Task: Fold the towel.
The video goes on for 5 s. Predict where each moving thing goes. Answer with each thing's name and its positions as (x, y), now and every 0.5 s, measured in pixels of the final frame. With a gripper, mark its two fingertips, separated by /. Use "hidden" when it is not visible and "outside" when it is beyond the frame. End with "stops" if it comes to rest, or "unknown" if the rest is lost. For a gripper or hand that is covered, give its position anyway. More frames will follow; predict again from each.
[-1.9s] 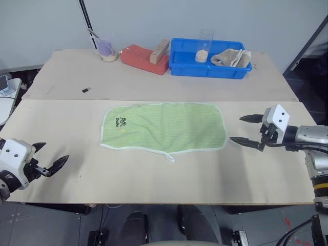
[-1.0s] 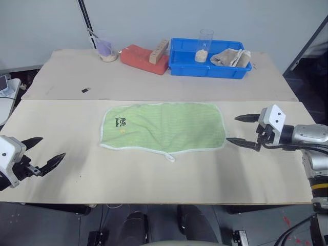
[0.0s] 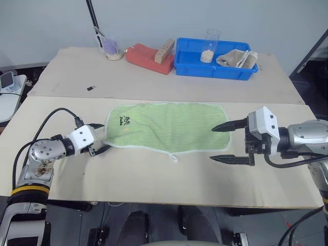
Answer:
green towel with white trim: (167, 128) (167, 128) (167, 128) (164, 123) (164, 119) (164, 135) (164, 146) (161, 141) (159, 137) stops
left gripper: (105, 126)/(111, 146) (108, 136)/(108, 142) (108, 139)/(107, 143) (100, 130)/(99, 132) (97, 119)/(97, 121) (95, 149)/(96, 151) (93, 168)/(94, 170) (92, 146)/(96, 150) (89, 127)/(99, 137) (111, 122)/(121, 143) (137, 123)/(143, 149)
right gripper: (211, 130)/(210, 157) (223, 132)/(221, 156) (221, 142)/(220, 151) (224, 128)/(224, 131) (231, 108)/(230, 110) (236, 139)/(234, 142) (239, 161)/(237, 165) (231, 136)/(227, 139) (229, 111)/(221, 118) (248, 122)/(232, 127) (228, 137)/(222, 134)

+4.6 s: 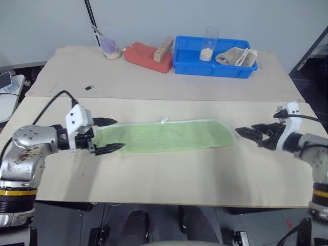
green towel with white trim: (159, 137) (159, 137) (160, 137) (162, 136) (162, 137) (162, 137) (162, 138) (162, 138) (164, 137) (177, 133) (188, 131)
left gripper: (117, 121)/(126, 145) (142, 124)/(147, 151) (140, 125)/(146, 152) (139, 123)/(146, 149) (134, 124)/(143, 149) (130, 125)/(141, 149) (121, 132)/(135, 148) (108, 156)/(126, 150) (118, 146)/(123, 145) (148, 125)/(151, 125) (189, 117)/(195, 123)
right gripper: (251, 126)/(235, 129) (222, 139)/(218, 135) (223, 133)/(221, 130) (228, 134)/(226, 133) (208, 135)/(203, 138) (188, 135)/(180, 143) (177, 131)/(165, 147) (178, 120)/(172, 141) (183, 120)/(178, 142) (211, 124)/(205, 147) (232, 125)/(223, 148)

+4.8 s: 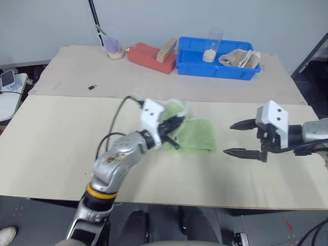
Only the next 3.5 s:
green towel with white trim: (188, 130) (189, 133) (189, 135) (188, 135) (189, 131) (204, 114) (214, 105) (215, 105)
left gripper: (182, 116)/(185, 117) (199, 119)/(210, 133) (172, 117)/(183, 139) (138, 114)/(145, 141) (138, 115)/(143, 144) (137, 106)/(143, 136) (118, 104)/(130, 129) (95, 113)/(110, 133)
right gripper: (230, 128)/(223, 151) (235, 121)/(224, 144) (223, 117)/(210, 134) (204, 119)/(193, 128) (200, 123)/(195, 125) (216, 110)/(212, 108) (239, 87)/(226, 92) (245, 83)/(228, 98)

